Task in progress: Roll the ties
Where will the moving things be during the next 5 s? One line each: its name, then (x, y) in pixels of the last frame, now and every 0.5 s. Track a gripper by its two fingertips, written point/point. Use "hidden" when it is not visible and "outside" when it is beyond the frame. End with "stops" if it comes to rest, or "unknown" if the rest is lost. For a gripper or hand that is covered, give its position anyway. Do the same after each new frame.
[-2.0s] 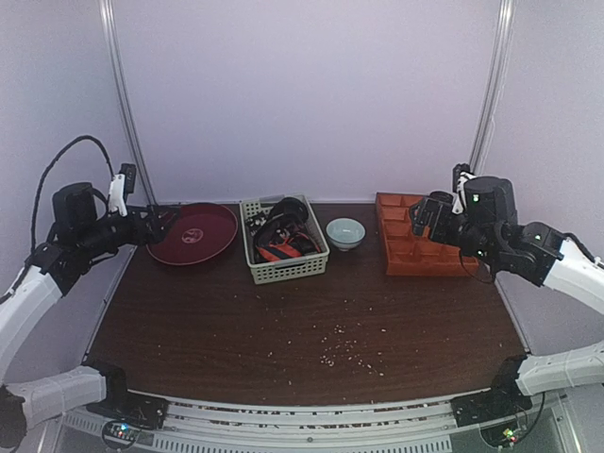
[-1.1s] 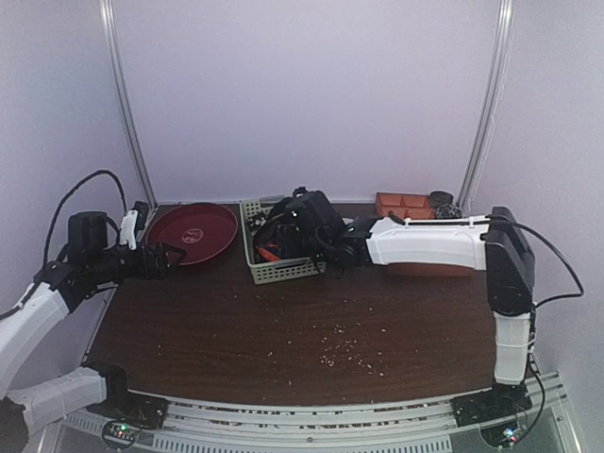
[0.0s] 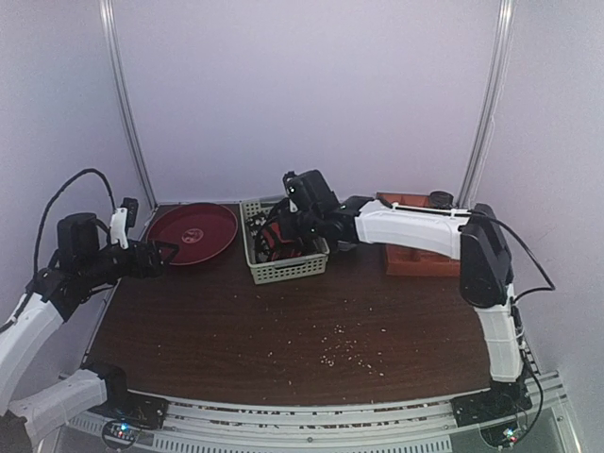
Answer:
red and navy striped tie: (284, 239) (330, 182) (355, 186) (276, 278) (336, 313) (344, 316) (344, 316) (349, 291) (360, 243) (366, 191) (346, 174)
left gripper: (178, 250)/(179, 246) (173, 249)/(174, 245) (175, 247)/(176, 244) (170, 241)/(170, 237) (182, 262)/(183, 258) (220, 297)/(221, 293) (242, 318)/(243, 314) (238, 301)/(239, 298) (225, 277)/(226, 274) (215, 263)/(216, 259) (220, 263)/(221, 259)
right gripper: (281, 229)/(280, 223) (339, 136)/(339, 129) (384, 127)/(385, 121) (301, 210)/(302, 205) (399, 279)/(398, 266) (357, 288)/(354, 272) (350, 289)/(353, 280) (366, 217)/(368, 210) (373, 138)/(375, 132) (360, 81)/(363, 77) (349, 47)/(354, 42)

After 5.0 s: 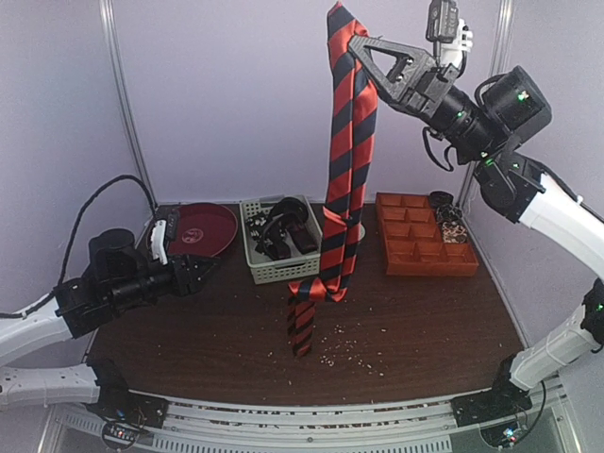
red and navy striped tie: (345, 172) (360, 231) (343, 182) (395, 207) (381, 208) (366, 208) (367, 245) (375, 299) (368, 332) stops
left gripper: (219, 262)/(220, 259) (240, 286)/(241, 279) (263, 319)/(263, 281) (288, 378)/(288, 366) (294, 373)/(293, 364) (299, 366)/(298, 358) (285, 362)/(284, 353) (280, 369)/(281, 356) (265, 348)/(266, 340) (261, 370)/(267, 359) (258, 367)/(264, 356)
right gripper: (349, 45)/(354, 40) (352, 110)/(355, 105) (346, 85)/(351, 78) (410, 65)/(415, 59) (397, 81)/(402, 75) (382, 99)/(386, 93) (394, 141)/(397, 135) (420, 197)/(422, 191) (426, 227)/(428, 222) (428, 231)/(430, 225) (438, 230)/(440, 225)

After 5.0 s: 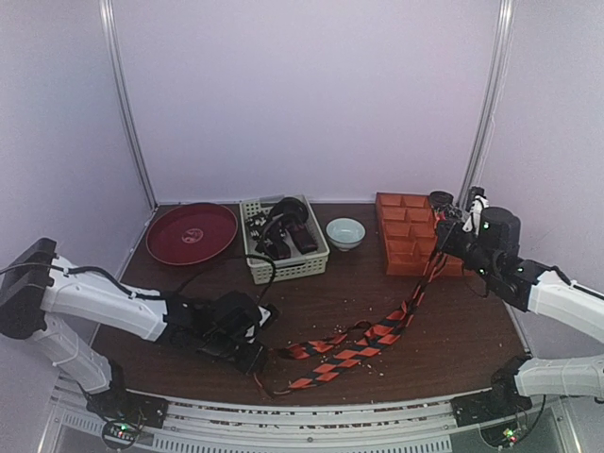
red and navy striped tie: (367, 337) (359, 303) (343, 322) (337, 336) (339, 336) (343, 337) stops
left gripper: (260, 368)/(265, 358) (224, 328)/(226, 319) (215, 332)/(216, 325) (212, 335)/(214, 327) (211, 331)/(212, 323) (211, 334)/(212, 325) (211, 337)/(212, 328) (214, 334)/(215, 325) (215, 336)/(216, 328) (216, 338)/(217, 330) (224, 348)/(225, 342)
right gripper: (437, 229)/(439, 224) (473, 262)/(475, 257) (473, 287)/(476, 282) (472, 298)/(474, 293) (475, 302)/(476, 296) (476, 310)/(475, 301) (477, 318)/(474, 305) (469, 311)/(465, 298) (456, 300)/(451, 290) (442, 290)/(438, 281) (396, 312)/(393, 303)

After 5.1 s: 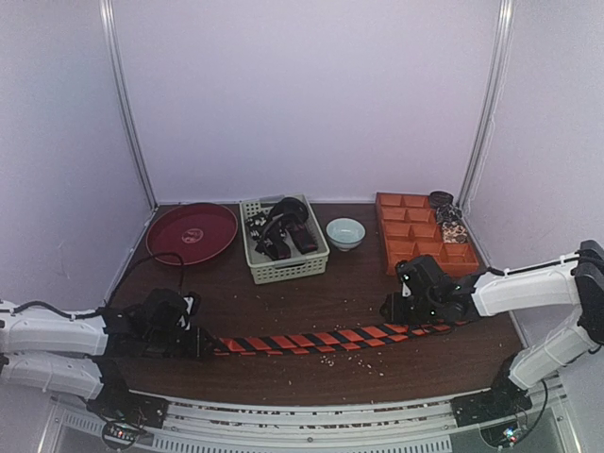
left gripper: (226, 351)/(227, 345) (225, 346)/(226, 341) (224, 333)/(225, 328) (221, 324)/(222, 319) (224, 323)/(225, 318) (226, 317)/(227, 312) (235, 309)/(236, 304) (223, 298)/(224, 295) (220, 316)/(221, 311) stops
right gripper: (385, 318)/(382, 309) (392, 329)/(389, 320) (395, 325)/(393, 317) (394, 325)/(392, 317) (402, 331)/(400, 324) (421, 316)/(419, 309) (439, 328)/(436, 318) (435, 325)/(433, 317) (441, 325)/(438, 317) (423, 326)/(420, 318) (374, 329)/(372, 320)

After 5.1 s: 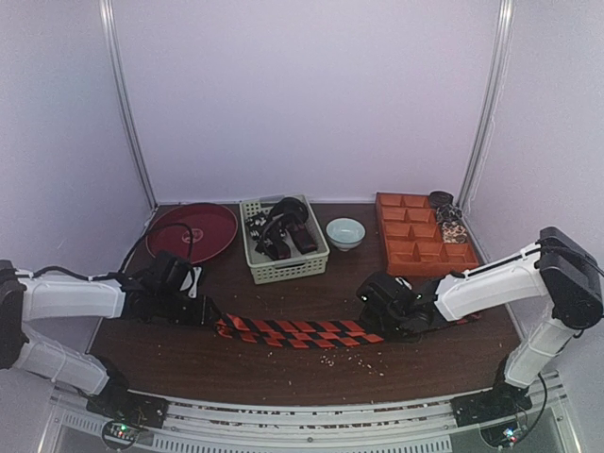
right gripper: (366, 329)/(363, 321) (337, 324)/(335, 316) (313, 330)/(311, 321) (324, 328)/(322, 320) (323, 323)/(321, 315) (303, 330)/(301, 322) (298, 331)/(296, 323) (299, 334)/(297, 326) (302, 341)/(300, 333) (304, 341)/(302, 333) (314, 342)/(312, 334)

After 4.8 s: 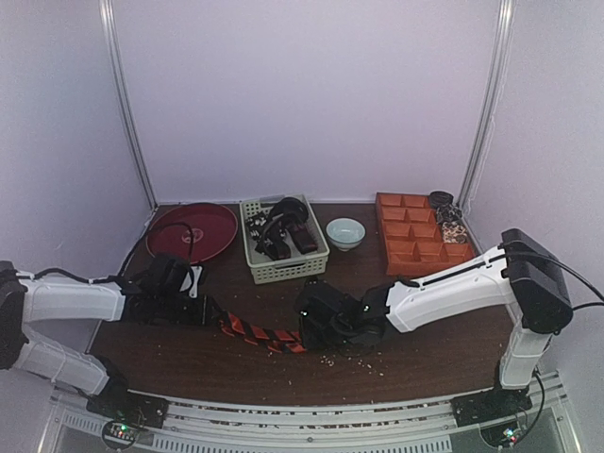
red and navy striped tie: (340, 333) (340, 331) (342, 328) (345, 324) (350, 318) (351, 317) (356, 316) stops
left gripper: (225, 317)/(226, 312) (225, 320)/(226, 316) (220, 325)/(221, 320) (219, 337)/(220, 332) (232, 335)/(233, 331) (230, 317)/(231, 313) (241, 328)/(242, 323) (244, 319)/(245, 315) (237, 338)/(238, 333) stops
right gripper: (307, 347)/(304, 339) (332, 331)/(330, 323) (379, 321)/(377, 314) (391, 319)/(389, 312) (400, 314)/(399, 307) (407, 303)/(405, 294) (432, 301)/(429, 292) (438, 298)/(435, 290) stops

